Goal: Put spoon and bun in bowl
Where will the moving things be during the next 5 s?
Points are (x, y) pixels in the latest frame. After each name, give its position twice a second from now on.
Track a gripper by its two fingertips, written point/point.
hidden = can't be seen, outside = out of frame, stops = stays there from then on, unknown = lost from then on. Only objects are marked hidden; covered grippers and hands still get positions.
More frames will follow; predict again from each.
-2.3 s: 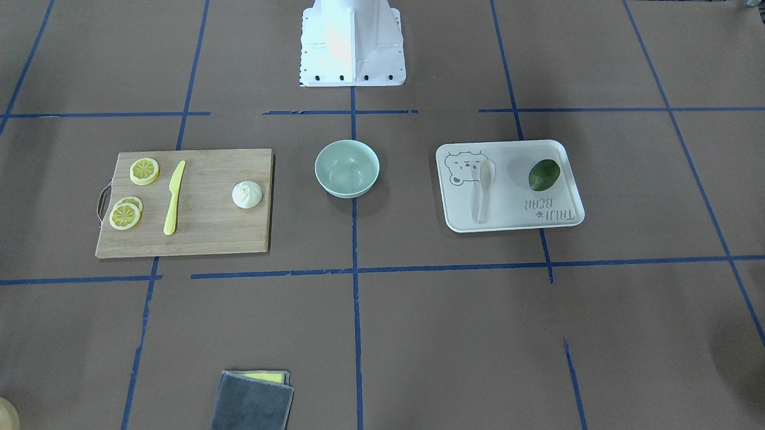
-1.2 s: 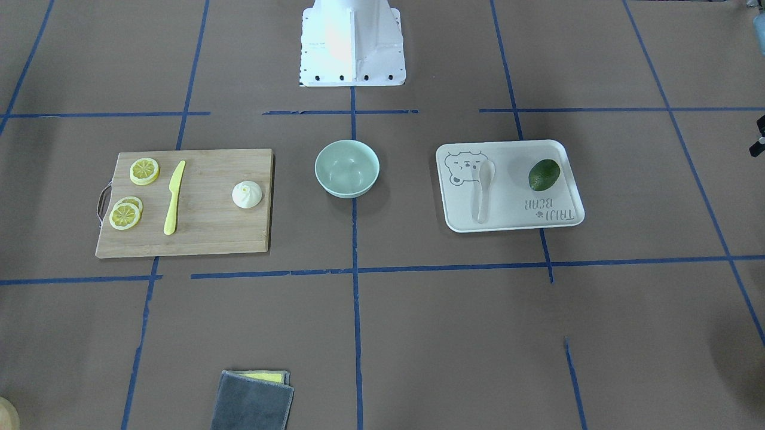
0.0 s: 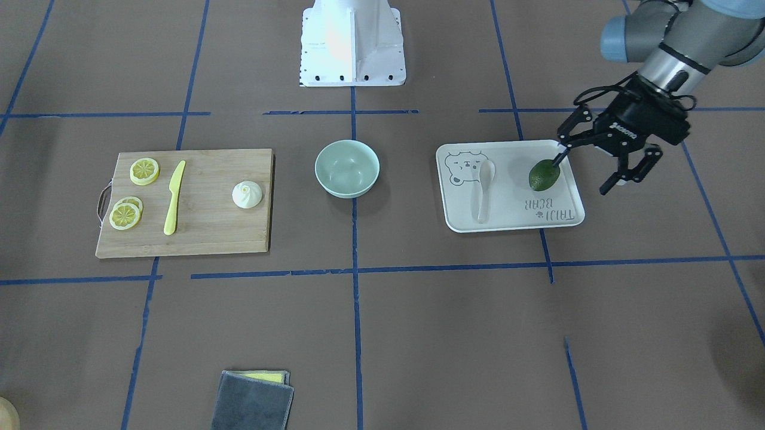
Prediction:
white spoon: (483, 189) (483, 189) (483, 189) (483, 189) (481, 189) (466, 189) (452, 189) (379, 177) (365, 178) (359, 181) (356, 183)
robot's left gripper: (601, 192)/(556, 167) (512, 190)/(470, 179) (506, 202)/(471, 197) (501, 207)/(468, 202) (493, 205)/(466, 201) (478, 203)/(475, 202) (448, 195)/(445, 195) (376, 178)/(373, 178) (365, 178)/(357, 180) (389, 168)/(353, 170) (493, 184)/(446, 171)

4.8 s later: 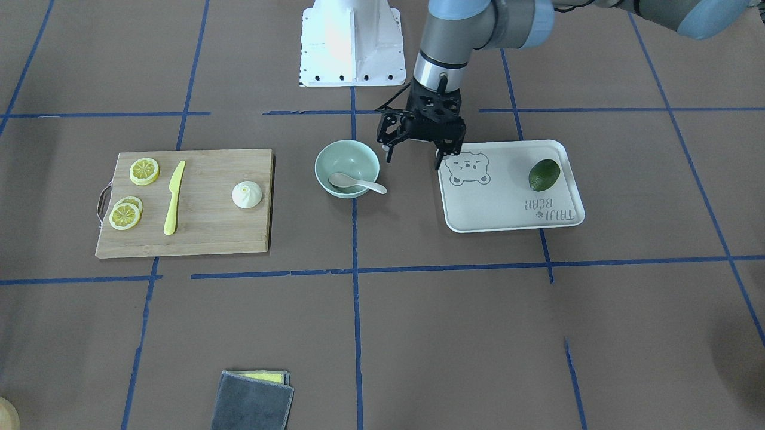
white round bun: (246, 195) (246, 195) (246, 195) (246, 195) (246, 195) (246, 195) (257, 193) (277, 191) (300, 184) (323, 173) (343, 164)
robot's left gripper: (437, 171)/(392, 163) (610, 204)/(558, 184) outside/(739, 174) outside outside stops
robot's right gripper: outside outside (5, 189)/outside (119, 174)/(68, 197) (215, 180)/(167, 200) (258, 179)/(216, 195) (259, 184)/(223, 197) (260, 188)/(250, 192) (337, 167)/(330, 170) (365, 153)/(349, 158) (350, 155)/(307, 166)

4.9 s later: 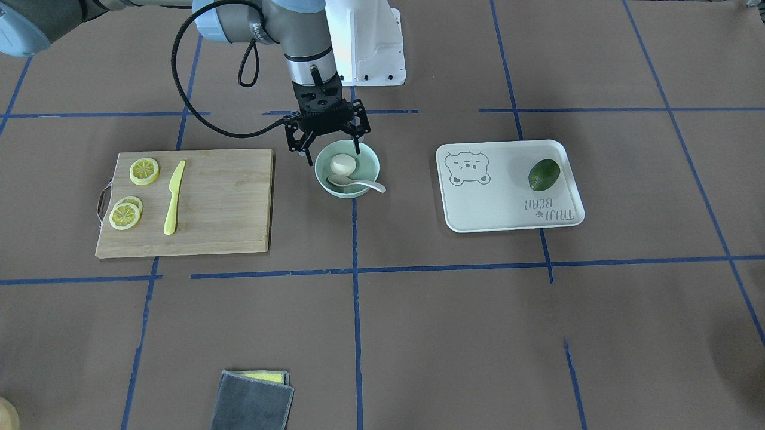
robot's right gripper: (356, 152)/(313, 163) (277, 184)/(228, 200) (121, 211)/(63, 236) outside outside outside outside stops

